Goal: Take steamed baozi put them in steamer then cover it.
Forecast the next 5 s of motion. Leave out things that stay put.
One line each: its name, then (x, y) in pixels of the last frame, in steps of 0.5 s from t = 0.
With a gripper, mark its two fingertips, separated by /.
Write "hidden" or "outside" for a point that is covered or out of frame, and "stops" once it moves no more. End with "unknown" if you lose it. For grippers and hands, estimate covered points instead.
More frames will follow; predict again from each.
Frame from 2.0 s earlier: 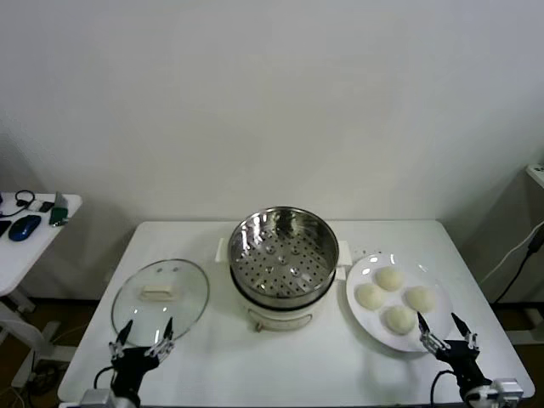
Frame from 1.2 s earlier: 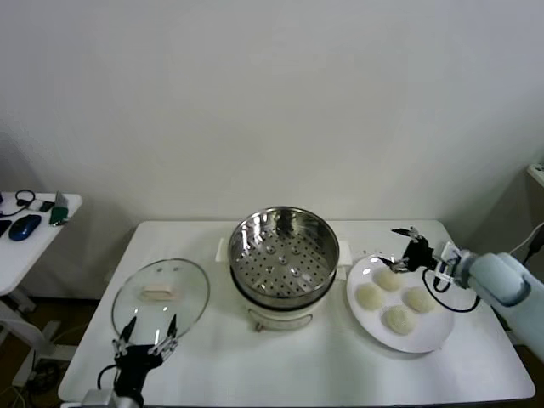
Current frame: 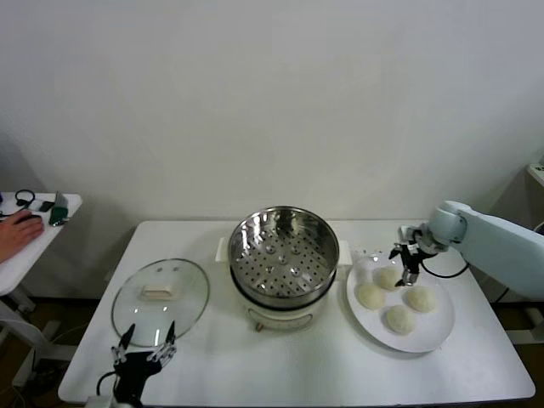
white baozi: (388, 278) (388, 278) (389, 277) (354, 258) (318, 239) (289, 226) (285, 237) stops
robot's right gripper: (391, 261)/(396, 288) (390, 266)/(396, 292) (390, 266)/(396, 289) (375, 227)/(386, 250) (306, 196)/(328, 214) (276, 232)/(300, 240) (274, 237)/(297, 243) (274, 225)/(304, 234) (352, 199)/(374, 224) (385, 256)/(394, 288) (381, 276)/(388, 306)

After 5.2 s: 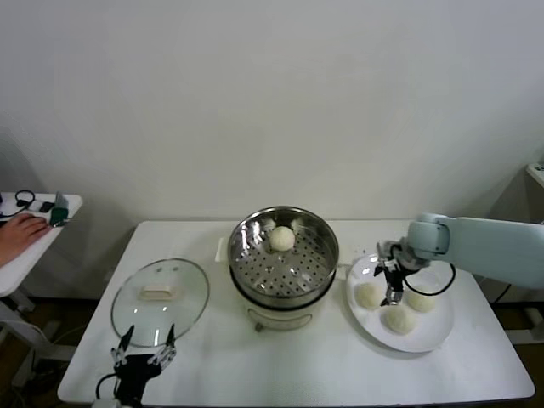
white baozi: (370, 296) (369, 295) (369, 293) (369, 292) (372, 275) (346, 244) (309, 221) (268, 244) (258, 255) stops
robot's left gripper: (133, 327)/(172, 326) (132, 329)/(171, 327) (134, 328)/(172, 326) (136, 326)/(174, 324) (137, 325)/(175, 323) (140, 323)/(179, 322) (138, 319)/(176, 318) (134, 321)/(173, 320) (134, 321)/(173, 320) (136, 321)/(175, 320) (142, 320)/(181, 320)
robot's right gripper: (376, 277)/(381, 307) (371, 281)/(376, 310) (371, 279)/(377, 308) (373, 279)/(378, 303) (375, 264)/(382, 288) (364, 213)/(372, 240) (302, 211)/(309, 238) (269, 235)/(276, 259) (260, 244)/(266, 268) (273, 228)/(281, 258) (378, 240)/(391, 272)

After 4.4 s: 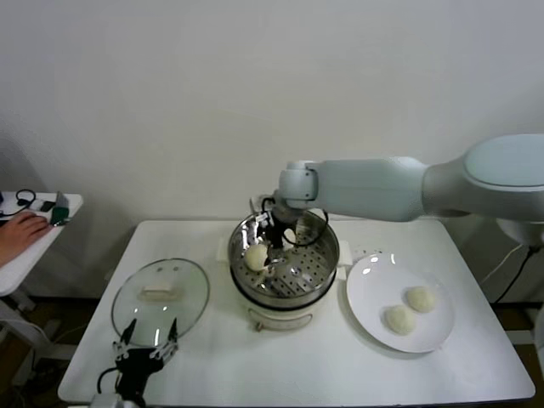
white baozi: (400, 319) (400, 319) (400, 319) (400, 319) (400, 319) (398, 317) (388, 274) (365, 253) (322, 266) (287, 278) (283, 283)
robot's right gripper: (264, 234)/(271, 264) (359, 228)/(372, 260) (406, 281)/(418, 316) (404, 299)/(415, 333) (399, 300)/(409, 333) (398, 307)/(405, 332) (394, 285)/(406, 308) (344, 218)/(367, 237) (287, 256)/(314, 265) (277, 276)/(302, 282) (272, 281)/(299, 287)

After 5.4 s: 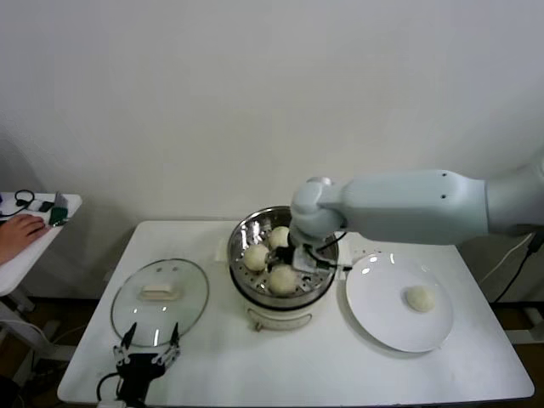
white baozi: (420, 298) (420, 298) (420, 298) (420, 298) (420, 298) (421, 298) (400, 268) (372, 230) (335, 229) (322, 241) (309, 254)
robot's right gripper: (275, 270)/(309, 279) (343, 223)/(370, 247) (417, 255)/(434, 286) (427, 277)/(440, 308) (421, 284)/(432, 314) (420, 287)/(429, 315) (418, 273)/(426, 299) (369, 219)/(378, 246) (315, 221)/(326, 249) (311, 236)/(322, 261) (306, 244)/(318, 270)

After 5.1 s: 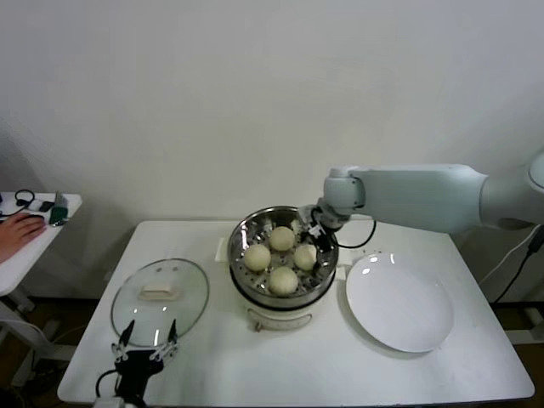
robot's left gripper: (134, 322)/(173, 321) (134, 319)/(174, 318) (136, 315)/(176, 315) (139, 307)/(179, 310) (132, 304)/(172, 310) (114, 292)/(155, 302) (123, 295)/(148, 311) (139, 286)/(151, 303) (146, 277)/(154, 294) (149, 272)/(154, 289) (153, 278)/(155, 285)
robot's right gripper: (305, 244)/(317, 270) (299, 226)/(309, 256) (300, 171)/(290, 202) (356, 166)/(331, 188) (415, 215)/(383, 225) (453, 276)/(417, 278) (442, 311)/(407, 309) (436, 325)/(402, 322) (438, 328)/(403, 324) stops

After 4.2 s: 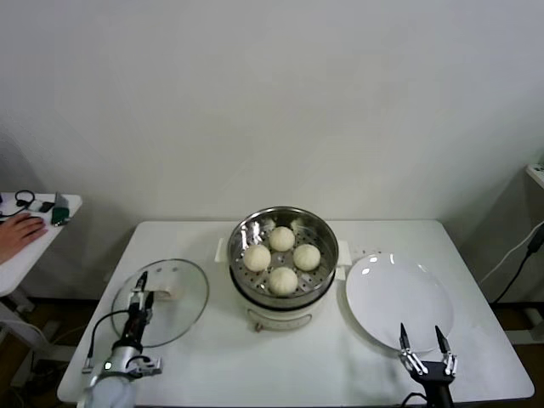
glass lid with white handle: (160, 303) (158, 300) (157, 297) (154, 287) (158, 256) (205, 242) (258, 240) (282, 245) (284, 251) stops
robot's left gripper: (146, 274)/(152, 291) (150, 273)/(154, 286) (154, 281)/(155, 283) (149, 270)/(149, 271) (139, 232)/(141, 234) (189, 217)/(190, 219) (246, 212)/(247, 214) (275, 216)/(276, 218) (278, 223)/(279, 225) (277, 225)/(278, 227) (276, 219)/(277, 232)

